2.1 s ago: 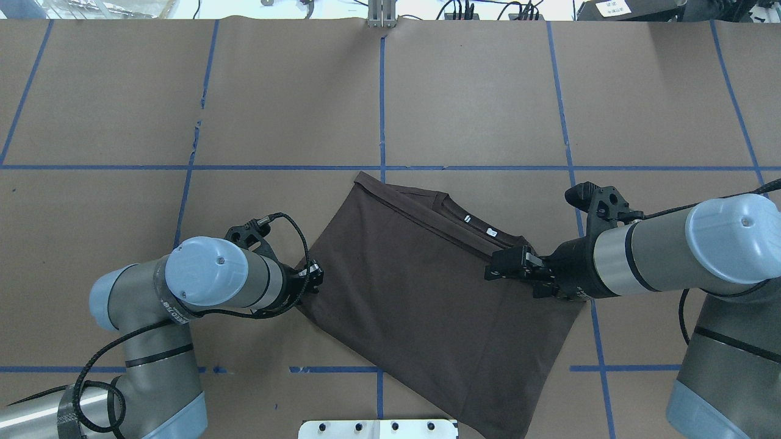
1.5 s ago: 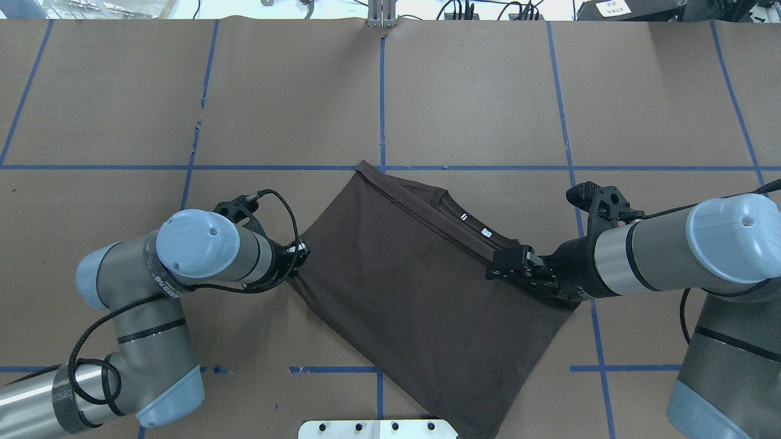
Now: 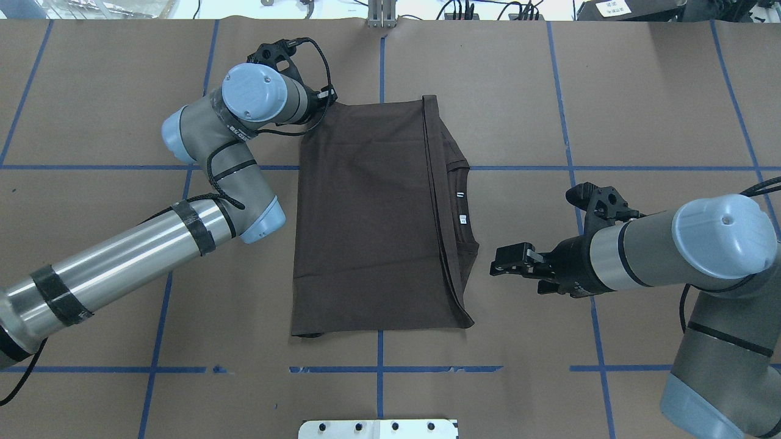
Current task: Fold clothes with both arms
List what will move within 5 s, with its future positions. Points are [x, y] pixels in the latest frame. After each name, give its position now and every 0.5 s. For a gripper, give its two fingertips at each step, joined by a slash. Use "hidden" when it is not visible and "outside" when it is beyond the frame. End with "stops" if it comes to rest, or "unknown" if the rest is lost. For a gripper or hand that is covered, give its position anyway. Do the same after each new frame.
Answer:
robot's left gripper: [314, 110]/[321, 107] [283, 93]/[318, 76] [260, 106]/[298, 89] [250, 115]/[289, 98] [250, 116]/[289, 99] [250, 117]/[289, 99] [252, 118]/[291, 100] [254, 118]/[292, 100] [247, 160]/[284, 137] [261, 286]/[294, 256] [286, 319]/[316, 290]
robot's right gripper: [493, 270]/[536, 287] [491, 269]/[534, 286] [472, 276]/[517, 288] [434, 291]/[482, 293] [440, 298]/[487, 295] [453, 298]/[500, 293] [469, 293]/[515, 288] [481, 287]/[527, 282] [462, 274]/[511, 270] [449, 258]/[500, 256] [451, 249]/[502, 248]

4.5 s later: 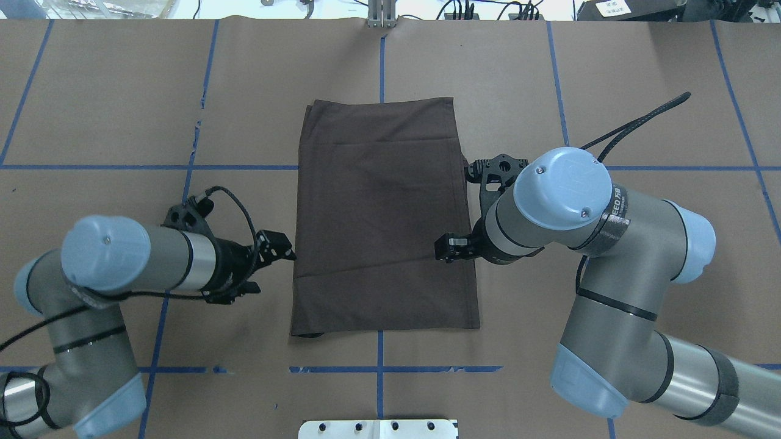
robot's left gripper: [260, 285]/[294, 255] [285, 319]/[316, 290] [291, 326]/[320, 299] [290, 329]/[319, 302] [290, 332]/[320, 305] [300, 339]/[322, 320] [306, 333]/[317, 324] [306, 330]/[317, 321] [303, 329]/[314, 320] [308, 326]/[309, 325] [310, 326]/[311, 325]
robot's right gripper: [449, 258]/[500, 256] [451, 249]/[502, 248] [451, 246]/[502, 246] [451, 247]/[502, 247] [452, 248]/[503, 247] [452, 248]/[504, 248] [453, 247]/[504, 247] [454, 246]/[505, 246] [454, 246]/[505, 246] [455, 248]/[506, 250] [431, 282]/[481, 297]

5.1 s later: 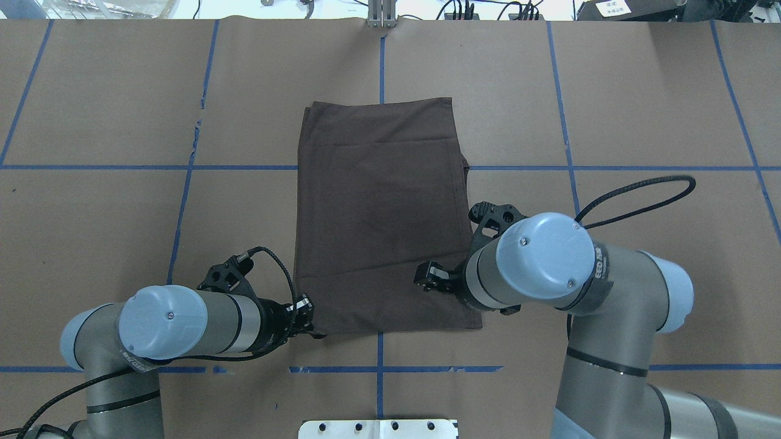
robot's right gripper: [429, 286]/[478, 303] [428, 302]/[473, 324] [435, 304]/[477, 326] [438, 305]/[481, 327] [441, 308]/[483, 330] [441, 311]/[483, 332] [445, 312]/[481, 331] [445, 309]/[478, 326] [450, 310]/[470, 320] [454, 313]/[457, 315] [448, 310]/[451, 311]

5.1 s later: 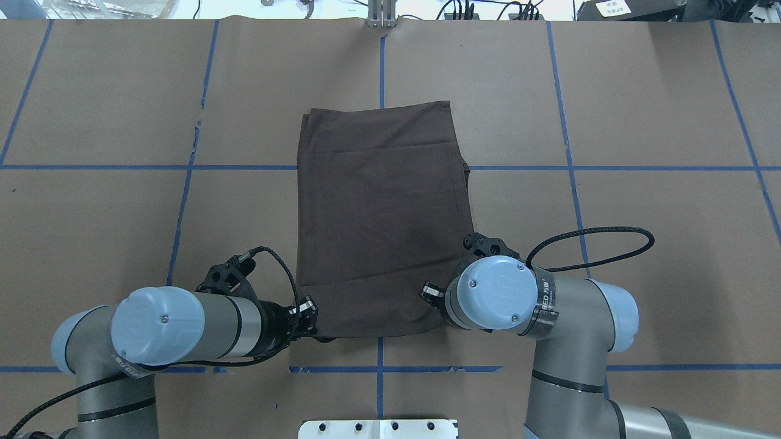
dark brown T-shirt: [383, 223] [376, 256] [372, 276] [372, 240] [373, 220] [372, 216] [370, 210] stops
robot's left gripper: [313, 329]/[315, 328] [317, 373]/[319, 372] [315, 380]/[316, 378] [313, 286]/[314, 285] [295, 215]/[296, 214] [292, 197]/[294, 196] [262, 127]/[284, 111] [240, 118]/[277, 96] [130, 91]/[174, 81] outside outside
robot's right gripper: [447, 310]/[450, 312] [444, 344]/[448, 346] [445, 343]/[449, 345] [428, 249]/[431, 251] [417, 184]/[420, 186] [406, 168]/[409, 170] [412, 119]/[430, 129] [425, 92]/[463, 112] [550, 91]/[594, 98] [756, 126]/outside outside

